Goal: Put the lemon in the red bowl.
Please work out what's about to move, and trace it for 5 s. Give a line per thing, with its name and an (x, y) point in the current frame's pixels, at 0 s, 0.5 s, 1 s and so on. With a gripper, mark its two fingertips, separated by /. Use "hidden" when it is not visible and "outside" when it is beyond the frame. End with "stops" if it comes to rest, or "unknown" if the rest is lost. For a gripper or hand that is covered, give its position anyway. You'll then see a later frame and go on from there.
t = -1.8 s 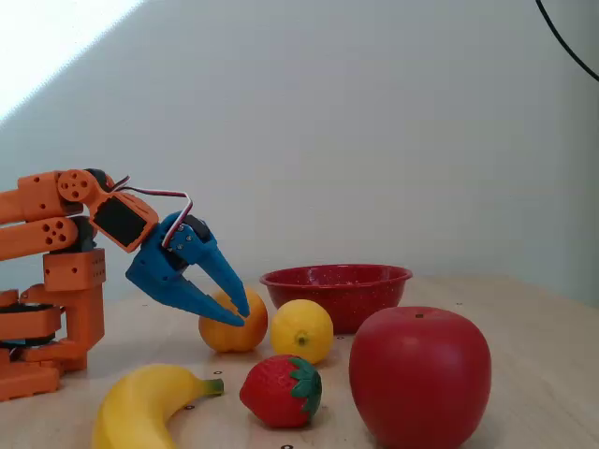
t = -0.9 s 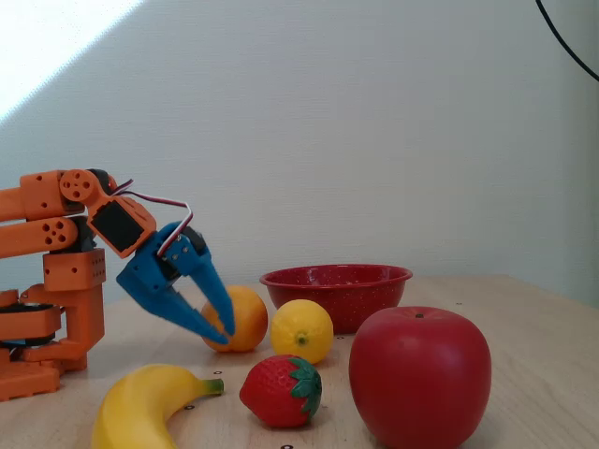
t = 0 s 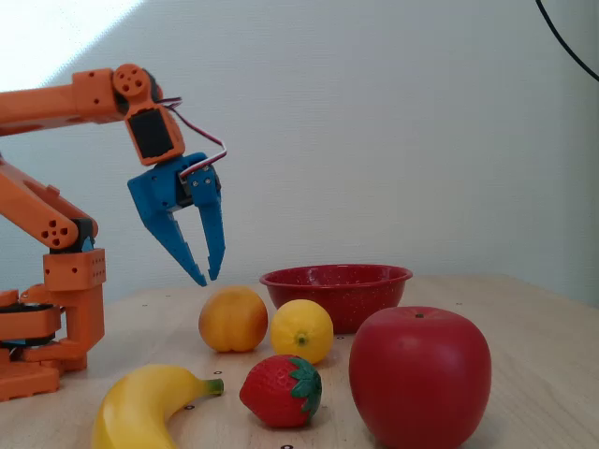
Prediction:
blue robot gripper: (204, 284)/(213, 279) (221, 258)/(271, 251) (229, 283)/(308, 261) (236, 308)/(346, 272) (244, 333)/(384, 283) (256, 345)/(393, 291) (258, 356)/(401, 305) (257, 361)/(398, 310) (256, 365)/(395, 315) (256, 365)/(389, 325) (257, 365)/(382, 334)

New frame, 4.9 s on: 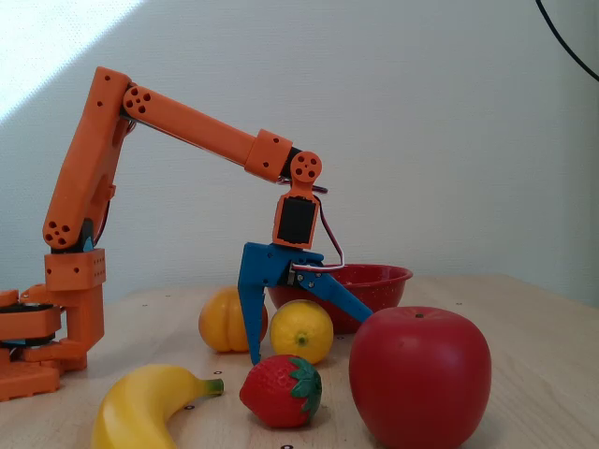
yellow lemon: (301, 332) (301, 332) (301, 332) (301, 332) (300, 333) (298, 334) (303, 279) (312, 178) (313, 204) (339, 266) (348, 290)
blue robot gripper: (256, 365)/(383, 332) (259, 364)/(377, 340) (262, 364)/(371, 347) (265, 363)/(365, 355) (264, 357)/(353, 355) (263, 352)/(340, 355) (270, 297)/(344, 296) (292, 206)/(349, 177) (301, 233)/(339, 195) (310, 280)/(349, 239) (323, 260)/(343, 239)

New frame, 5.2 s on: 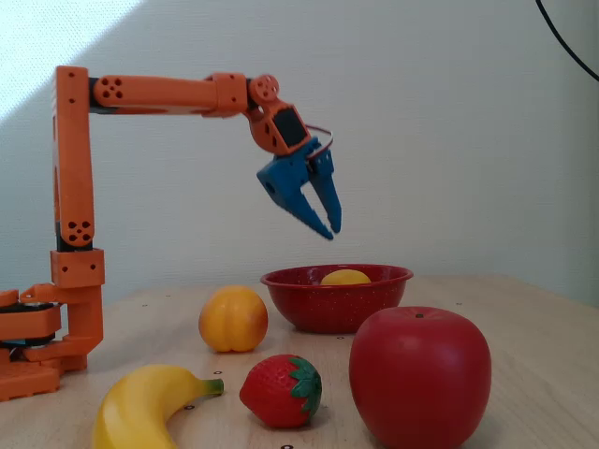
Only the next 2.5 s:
blue robot gripper: (331, 239)/(337, 232) (292, 265)/(298, 256) (253, 291)/(258, 281) (252, 306)/(257, 296) (245, 321)/(250, 311) (243, 324)/(248, 314)

